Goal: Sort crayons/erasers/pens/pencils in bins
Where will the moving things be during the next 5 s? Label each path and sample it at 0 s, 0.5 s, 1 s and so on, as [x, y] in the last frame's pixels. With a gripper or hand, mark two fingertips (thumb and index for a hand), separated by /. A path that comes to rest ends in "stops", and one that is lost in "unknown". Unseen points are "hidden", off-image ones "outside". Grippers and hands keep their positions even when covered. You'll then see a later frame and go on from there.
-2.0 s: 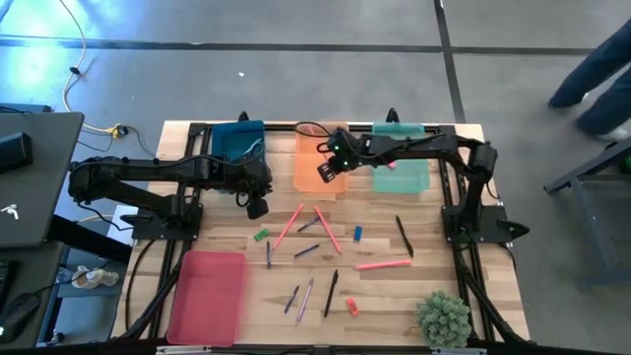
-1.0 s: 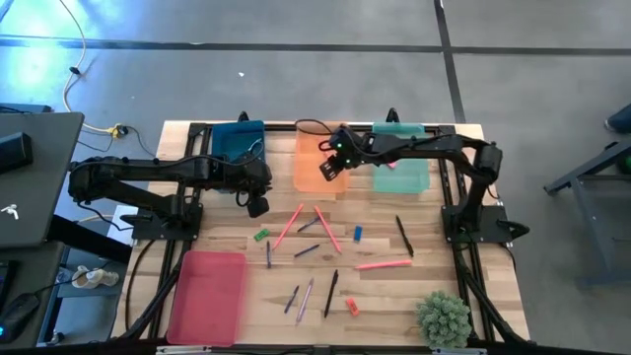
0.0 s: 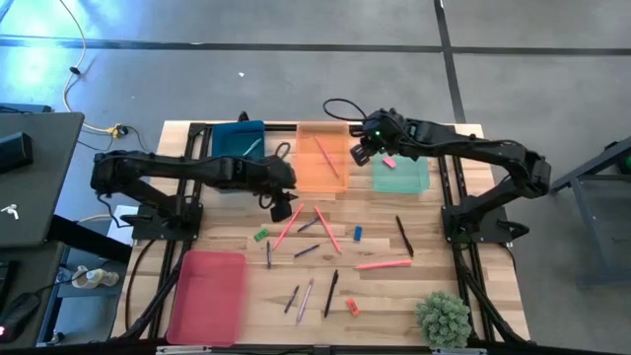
robot's left gripper: [296, 190]/[297, 199] [303, 212]/[304, 220] [306, 220]/[307, 228] [307, 223]/[308, 231] [306, 224]/[307, 227] [305, 228]/[305, 228] [302, 230]/[302, 230] [277, 226]/[277, 226] [236, 249]/[236, 249] [210, 279]/[210, 279] [205, 274]/[208, 280]
robot's right gripper: [362, 139]/[367, 135] [373, 143]/[379, 138] [373, 142]/[378, 138] [372, 142]/[378, 138] [372, 142]/[378, 138] [372, 142]/[378, 138] [372, 142]/[378, 138] [373, 143]/[379, 139] [375, 145]/[380, 141] [375, 146]/[380, 141] [370, 167]/[375, 162]

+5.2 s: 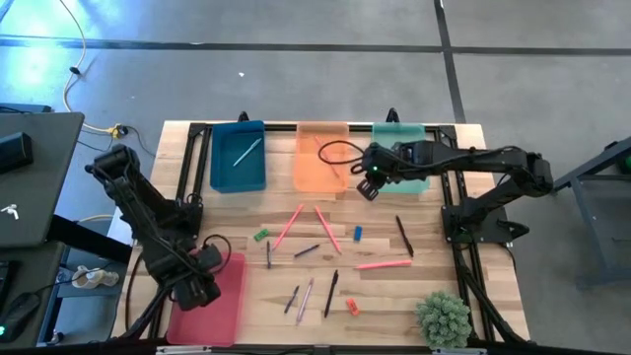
robot's left gripper: [206, 271]/[210, 279] [219, 250]/[221, 257] [235, 210]/[237, 217] [236, 191]/[239, 198] [236, 196]/[239, 203] stops
robot's right gripper: [368, 175]/[373, 170] [373, 198]/[378, 193] [371, 221]/[380, 213] [351, 246]/[358, 239] [351, 255]/[358, 245] [356, 276]/[365, 265] [351, 300]/[360, 290] [347, 306]/[357, 297] [348, 311]/[358, 302] [354, 308]/[362, 301] [361, 304]/[368, 299]

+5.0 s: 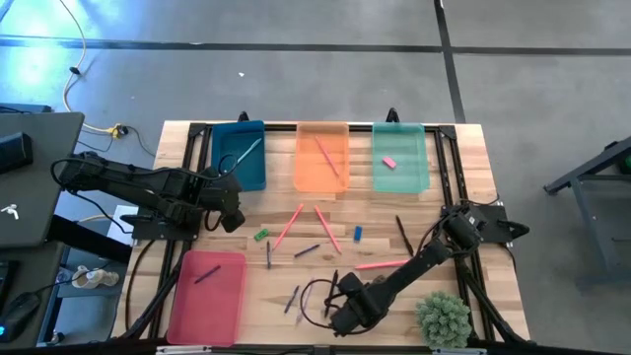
robot's left gripper: [236, 196]/[240, 203] [236, 196]/[240, 203] [236, 196]/[240, 203] [236, 196]/[240, 203] [236, 197]/[240, 203] [236, 197]/[240, 203] [236, 196]/[240, 203] [241, 196]/[244, 203] [254, 198]/[257, 205] [266, 204]/[268, 212] [284, 213]/[288, 223]
robot's right gripper: [361, 304]/[368, 299] [364, 303]/[367, 301] [361, 302]/[363, 299] [363, 280]/[365, 278] [358, 251]/[360, 248] [375, 207]/[377, 204] [392, 169]/[395, 168] [392, 154]/[394, 153] [391, 152]/[396, 150] [391, 151]/[401, 146] [390, 148]/[399, 143]

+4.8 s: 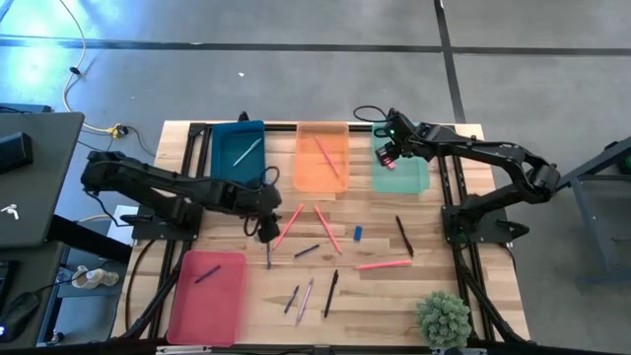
pink pencil: [288, 227] [288, 227] [288, 227] [288, 227] [287, 226] [286, 223] [288, 216] [299, 185] [310, 154] [316, 140] [315, 151]
gray crayon: [268, 254] [268, 254] [268, 254] [268, 254] [267, 254] [262, 255] [253, 257] stops
robot's left gripper: [278, 208]/[282, 217] [287, 217]/[291, 226] [289, 214]/[294, 222] [289, 218]/[294, 225] [286, 216]/[291, 223] [290, 219]/[291, 221] [292, 219]/[293, 219] [298, 214]/[299, 215] [321, 163]/[321, 164] [318, 138]/[319, 139] [318, 146]/[319, 147]

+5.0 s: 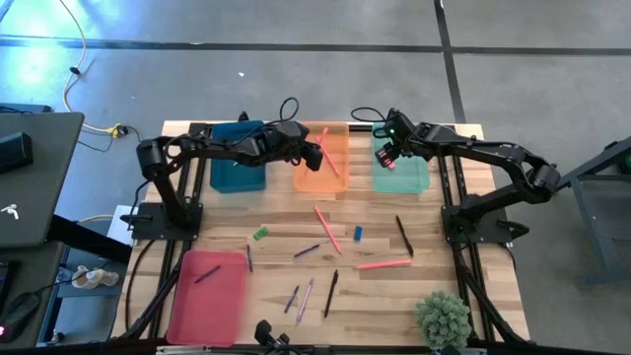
pink pencil: [315, 151] [329, 164] stops
robot's left gripper: [318, 146]/[319, 147] [316, 144]/[320, 147] [307, 137]/[310, 141] [291, 154]/[293, 158] [291, 188]/[292, 193] [289, 199]/[290, 205] stops
robot's right gripper: [389, 148]/[398, 143] [389, 148]/[398, 143] [382, 156]/[390, 149] [371, 173]/[378, 164] [373, 199]/[379, 190] [386, 221]/[393, 214] [397, 238]/[405, 231] [405, 246]/[414, 239] [407, 252]/[416, 246] [406, 252]/[415, 248] [411, 248]/[412, 247]

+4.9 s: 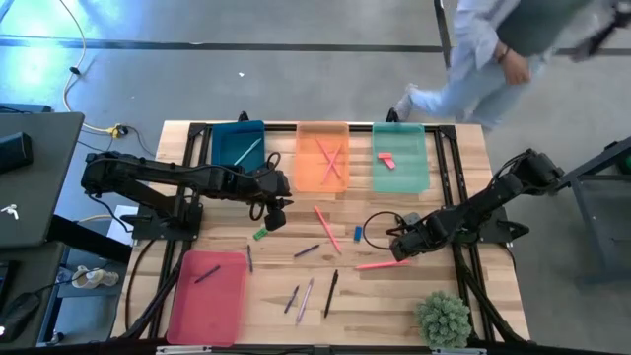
black pen: [403, 237] [403, 237] [397, 235] [380, 234] [360, 233] [348, 227] [342, 222] [340, 219] [338, 215] [332, 207] [323, 196]
human hand: [528, 72]/[525, 83] [583, 144]/[579, 155] [606, 215]/[600, 229] [614, 293]/[605, 308] [566, 334]/[555, 335] [520, 323]/[511, 324] [515, 319]/[506, 322] [518, 326]/[509, 325] [521, 333]/[512, 327] [517, 329]/[507, 318] [507, 318]/[498, 299]
robot's left gripper: [292, 196]/[293, 201] [292, 196]/[293, 201] [291, 195]/[293, 202] [287, 192]/[289, 203] [287, 189]/[289, 200] [301, 190]/[302, 204] [321, 198]/[320, 212] [336, 205]/[333, 219] [338, 202]/[337, 213] [338, 207]/[337, 208] [336, 205]/[336, 206]
robot's right gripper: [410, 248]/[413, 247] [411, 247]/[412, 247] [407, 244]/[408, 243] [387, 246]/[388, 246] [368, 247]/[369, 246] [350, 236]/[350, 235] [342, 229]/[342, 228] [339, 219]/[340, 217] [338, 215]/[338, 214] stops

